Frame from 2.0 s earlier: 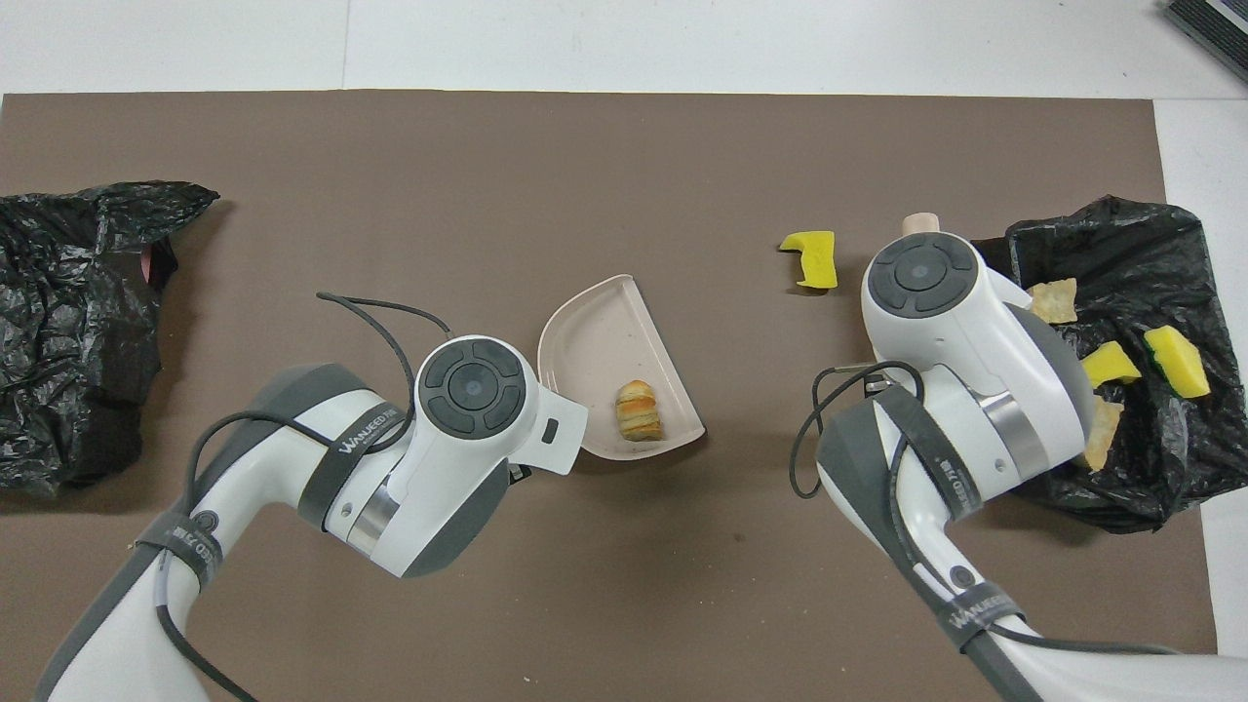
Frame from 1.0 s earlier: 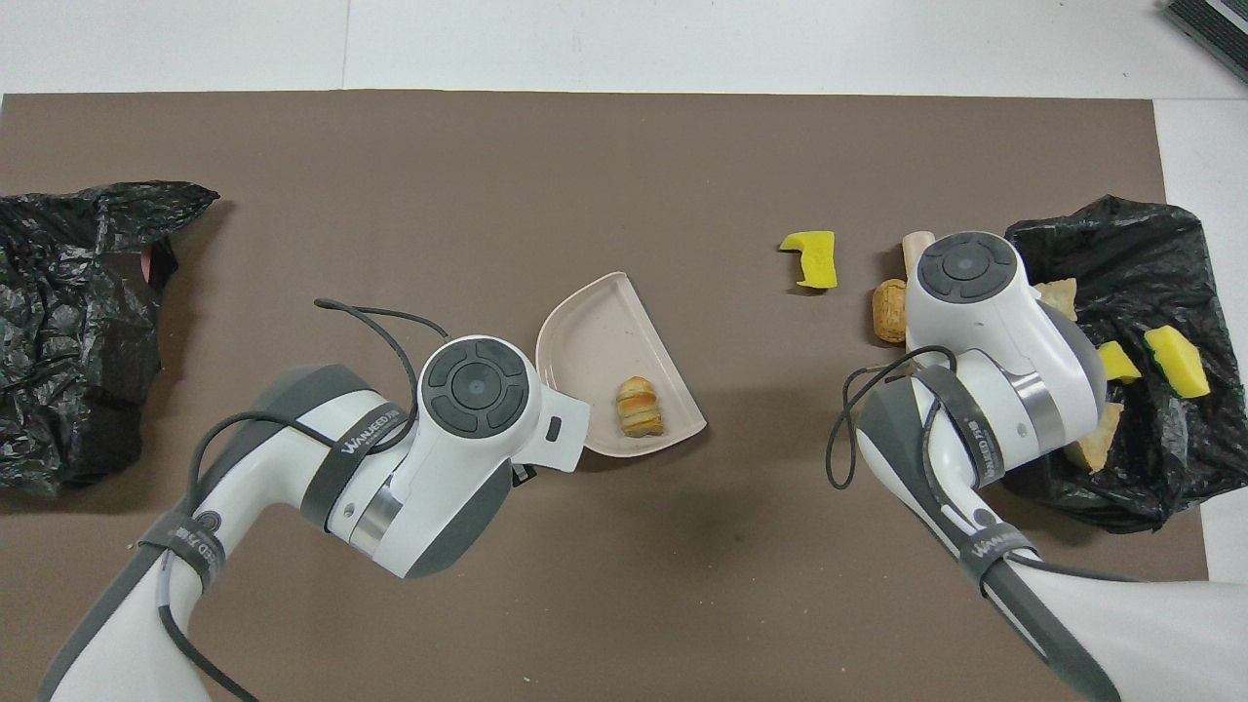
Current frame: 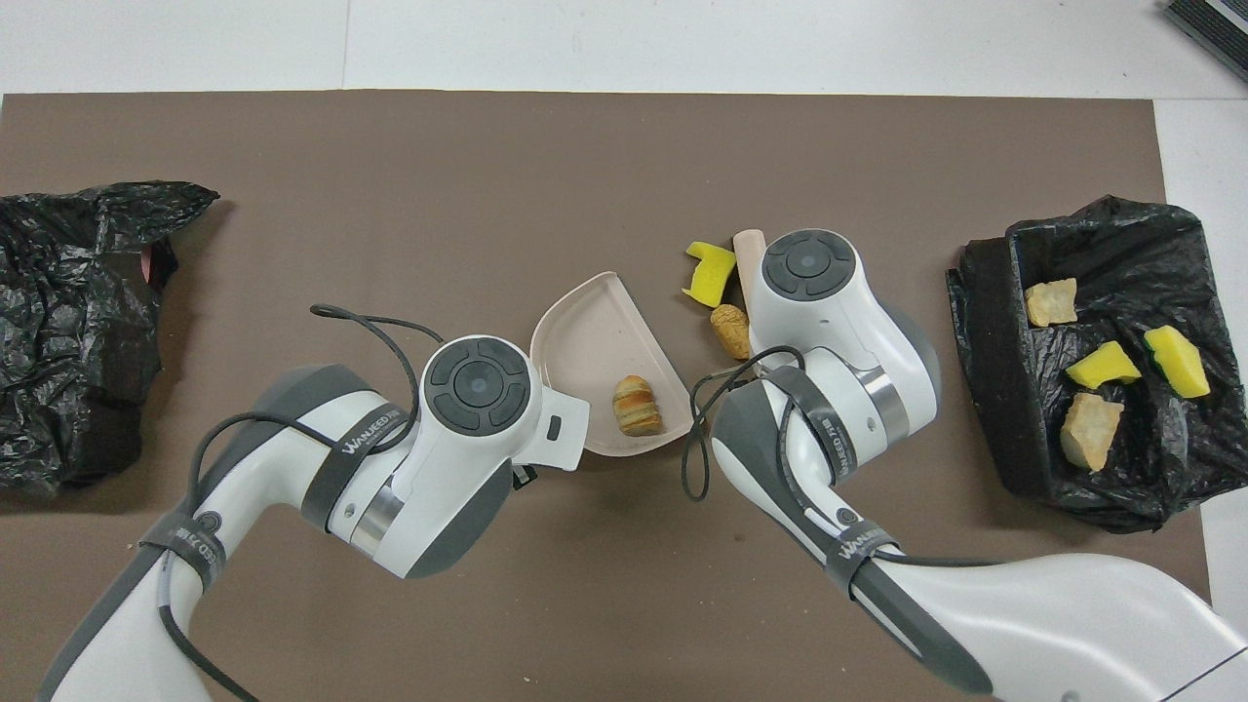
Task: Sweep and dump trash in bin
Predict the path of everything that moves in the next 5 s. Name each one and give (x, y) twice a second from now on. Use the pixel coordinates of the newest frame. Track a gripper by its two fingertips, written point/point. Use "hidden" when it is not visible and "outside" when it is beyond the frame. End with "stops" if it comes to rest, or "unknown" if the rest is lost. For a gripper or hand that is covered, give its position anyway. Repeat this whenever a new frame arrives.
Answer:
beige dustpan: (591, 374) (585, 378) (578, 372) (555, 345) (488, 302) (354, 282) (192, 303) (50, 354) (0, 379) (0, 371) hidden
beige hand brush: (770, 341) (687, 401) (676, 404) (705, 392) (698, 425) (672, 492) (656, 550) (641, 581) (638, 587) stops
yellow sponge scrap: (708, 273) (615, 346) (592, 348) (573, 320) (515, 278) (394, 258) (240, 277) (87, 321) (0, 343) hidden hidden
small striped croissant: (634, 406) (618, 411) (596, 410) (570, 387) (507, 350) (380, 334) (223, 355) (97, 392) hidden hidden (0, 398)
brown bread piece: (731, 330) (650, 405) (618, 419) (594, 395) (527, 361) (392, 347) (225, 370) (94, 411) hidden (56, 389) (43, 384)
robot's left gripper: (502, 444)/(489, 423) (498, 452)/(485, 431) (496, 449)/(483, 428) (467, 409)/(457, 387) (383, 357)/(374, 332) (227, 320)/(223, 292) (56, 333)/(54, 304) outside outside outside outside
robot's right gripper: (791, 407)/(772, 412) (723, 469)/(703, 475) (716, 481)/(695, 487) (739, 471)/(717, 477) (735, 523)/(711, 526) (687, 595)/(664, 596) (677, 645)/(654, 645) (667, 675)/(645, 678) (658, 680)/(636, 681) (656, 676)/(635, 678) (668, 670)/(623, 674)

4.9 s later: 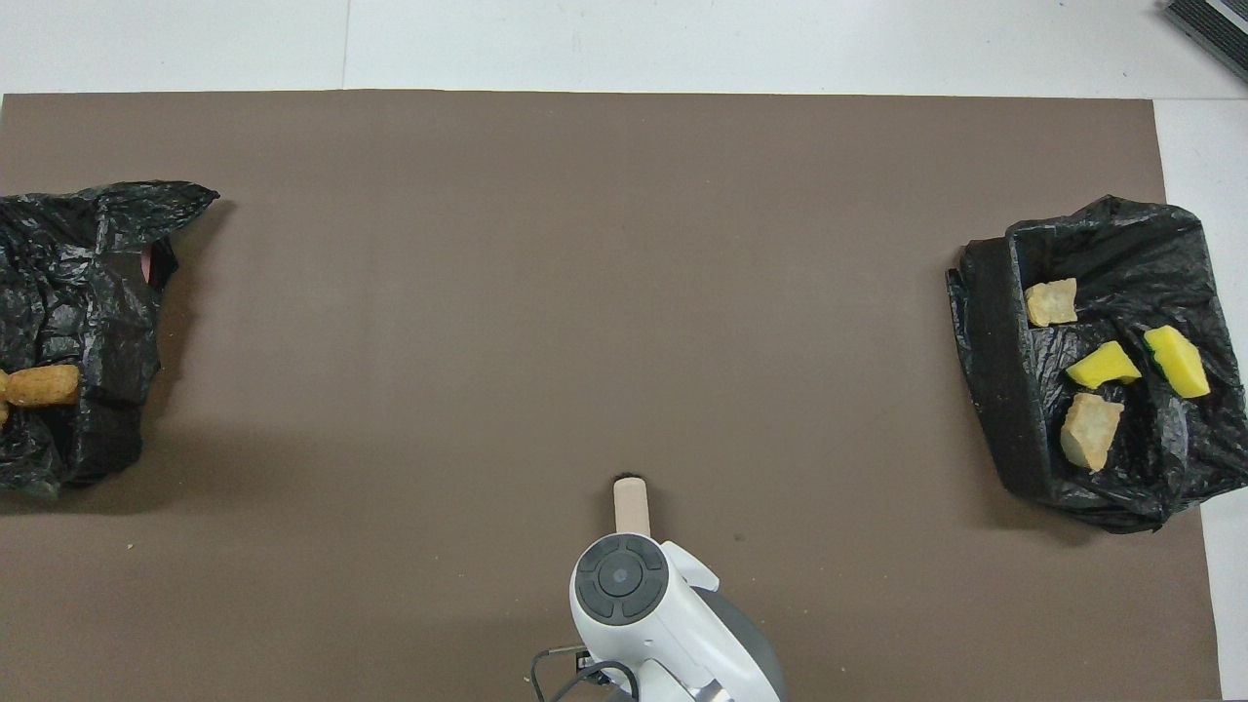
beige dustpan: hidden hidden hidden (29, 310) (164, 315) (354, 324) (517, 327) (619, 326) (633, 338) stops
robot's left gripper: outside outside outside outside outside (234, 382)/(224, 354) (445, 434)/(422, 416) (595, 437)/(570, 429) (626, 425)/(602, 422) (607, 386)/(531, 387) (427, 290)/(346, 297)
robot's right gripper: (664, 675)/(631, 678) (697, 609)/(623, 607) (793, 508)/(716, 501) (899, 413)/(814, 394) (954, 370)/(859, 355) (1029, 328)/(929, 308) (1118, 317)/(1007, 297) (1168, 315)/(1051, 298) (1156, 324)/(1041, 306) (1162, 338)/(1050, 324) (1157, 362)/(1044, 350)

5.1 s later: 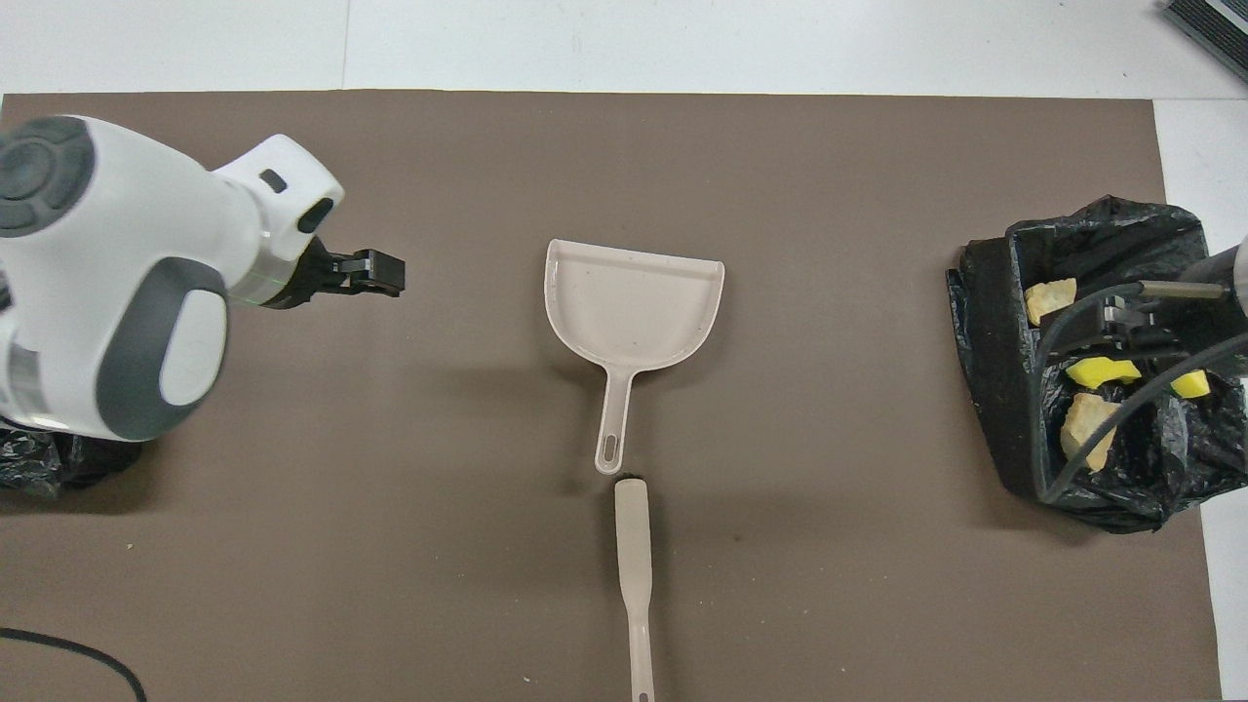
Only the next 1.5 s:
robot's left gripper: (384, 283)/(301, 287) (209, 284)/(119, 286) (118, 314)/(14, 319) (85, 340)/outside

